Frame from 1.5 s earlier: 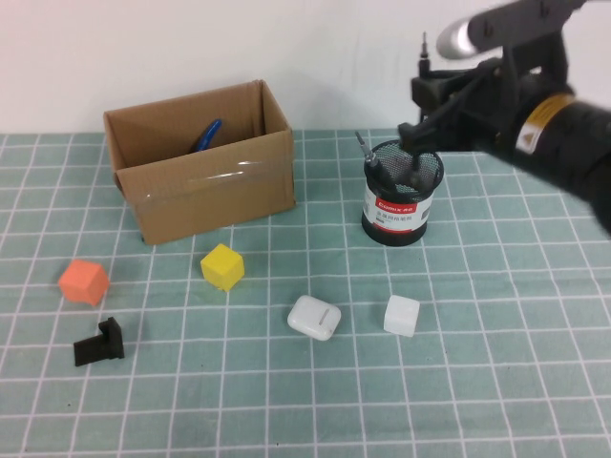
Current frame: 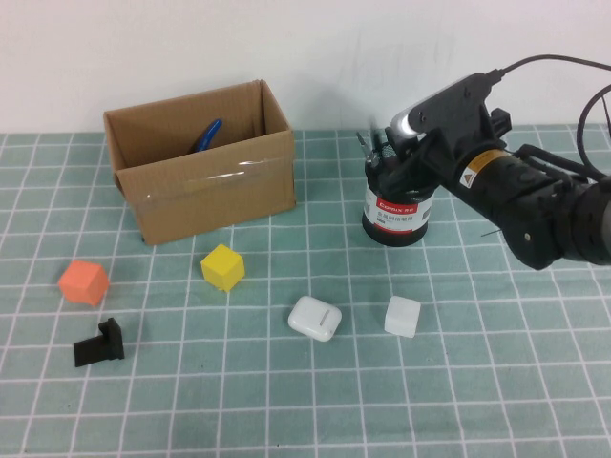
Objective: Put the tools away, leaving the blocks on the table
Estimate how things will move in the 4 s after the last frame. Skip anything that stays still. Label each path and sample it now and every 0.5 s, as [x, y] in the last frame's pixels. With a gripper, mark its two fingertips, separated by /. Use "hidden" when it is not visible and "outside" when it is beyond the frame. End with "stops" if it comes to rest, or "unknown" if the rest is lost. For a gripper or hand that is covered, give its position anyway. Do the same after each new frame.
black screwdriver: [390, 174] [385, 189] stops
robot's right gripper: [409, 90]/[438, 78] [453, 79]/[460, 77] [594, 92]/[595, 91] outside outside outside outside stops

